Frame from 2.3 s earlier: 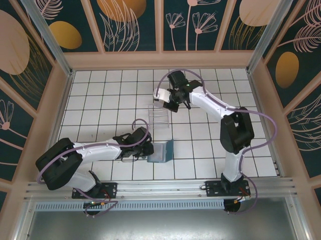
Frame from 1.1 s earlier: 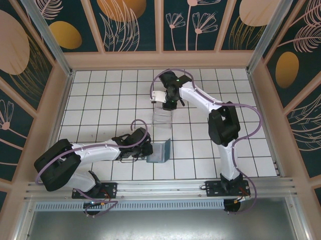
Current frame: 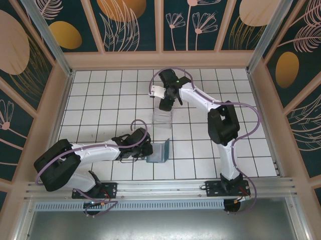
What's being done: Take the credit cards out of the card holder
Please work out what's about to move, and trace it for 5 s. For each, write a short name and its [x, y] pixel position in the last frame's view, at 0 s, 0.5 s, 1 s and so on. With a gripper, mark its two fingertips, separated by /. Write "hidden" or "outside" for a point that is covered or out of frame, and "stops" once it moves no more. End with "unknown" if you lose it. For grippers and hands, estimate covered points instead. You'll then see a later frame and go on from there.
robot's right gripper: [163, 106]/[166, 93] [161, 106]/[164, 93] [162, 107]/[165, 93] [161, 106]/[165, 93] [160, 107]/[163, 94] [158, 108]/[161, 95] [158, 108]/[161, 94] [160, 104]/[163, 90] [165, 97]/[170, 83] [158, 93]/[167, 83] [152, 121]/[158, 122]

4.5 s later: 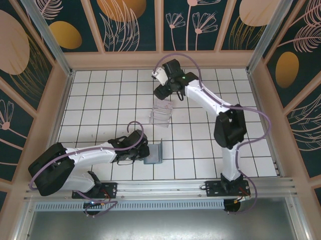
blue card holder: [153, 152] [154, 152] [155, 153] [157, 154] [158, 154] [158, 154] [159, 154] [160, 155] [162, 154] [164, 153] [165, 153]
robot's left gripper: [145, 152]/[147, 151] [145, 152]/[146, 151] [144, 153]/[146, 152] [143, 151]/[145, 150] [140, 152]/[141, 152] [138, 153]/[139, 152] [148, 150]/[149, 150] [152, 151]/[154, 150] [155, 150]/[157, 150] [158, 148]/[159, 148] [150, 150]/[151, 150]
robot's right gripper: [158, 93]/[167, 83] [152, 122]/[158, 123] [154, 142]/[159, 144] [158, 147]/[164, 149] [148, 152]/[161, 153] [152, 154]/[160, 153] [156, 153]/[161, 153] [159, 153]/[163, 154] [160, 150]/[167, 152] [176, 139]/[182, 141] [158, 145]/[163, 146]

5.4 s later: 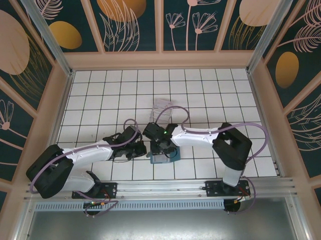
robot's left gripper: [144, 152]/[145, 152] [144, 151]/[145, 151] [147, 147]/[148, 147] [157, 147]/[158, 146] [164, 148]/[165, 148] [171, 147]/[172, 147] [172, 148]/[174, 148] [158, 149]/[160, 149] [156, 151]/[157, 151] stops
robot's right gripper: [156, 151]/[162, 151] [158, 152]/[162, 151] [161, 151]/[162, 151] [167, 150]/[169, 151] [169, 150]/[170, 150] [177, 142]/[181, 143] [179, 141]/[183, 142] [165, 144]/[169, 145] [162, 149]/[166, 150] [165, 153]/[168, 154] [166, 153]/[168, 154]

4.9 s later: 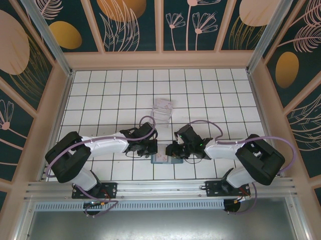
robot's right gripper: [166, 153]/[168, 154] [166, 153]/[168, 154] [165, 153]/[166, 154] [167, 153]/[168, 153] [171, 153]/[171, 154] [176, 147]/[176, 147] [175, 118]/[175, 118] [168, 105]/[168, 105] [166, 100]/[166, 100] [167, 103]/[167, 103] [168, 102]/[169, 101]

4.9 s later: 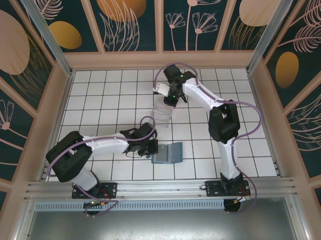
robot's left gripper: [156, 151]/[156, 151] [155, 151]/[155, 151] [154, 151]/[154, 151] [154, 148]/[154, 148] [151, 150]/[152, 150] [150, 149]/[150, 149] [144, 149]/[145, 148] [140, 148]/[141, 148] [140, 149]/[141, 149] [140, 149]/[141, 149] [143, 148]/[143, 148]
robot's right gripper: [168, 103]/[168, 102] [168, 103]/[170, 99] [166, 99]/[169, 96] [165, 106]/[169, 106] [159, 134]/[164, 134] [164, 144]/[169, 144] [160, 151]/[165, 150] [157, 154]/[162, 153] [157, 155]/[163, 153] [159, 154]/[161, 154] [160, 154]/[161, 154]

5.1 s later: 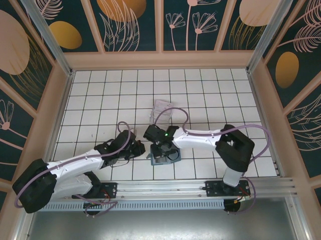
robot's left gripper: [144, 148]/[144, 148] [150, 147]/[150, 147] [160, 149]/[161, 149] [165, 148]/[165, 147] [173, 148]/[173, 147] [176, 149]/[176, 149] [166, 144]/[166, 144] [156, 152]/[156, 152] stops
robot's right gripper: [160, 154]/[161, 154] [162, 153]/[163, 153] [166, 154]/[166, 154] [167, 153]/[169, 153] [178, 148]/[182, 149] [183, 150]/[187, 151] [173, 149]/[177, 151] [165, 151]/[169, 152] [165, 154]/[169, 155] stops

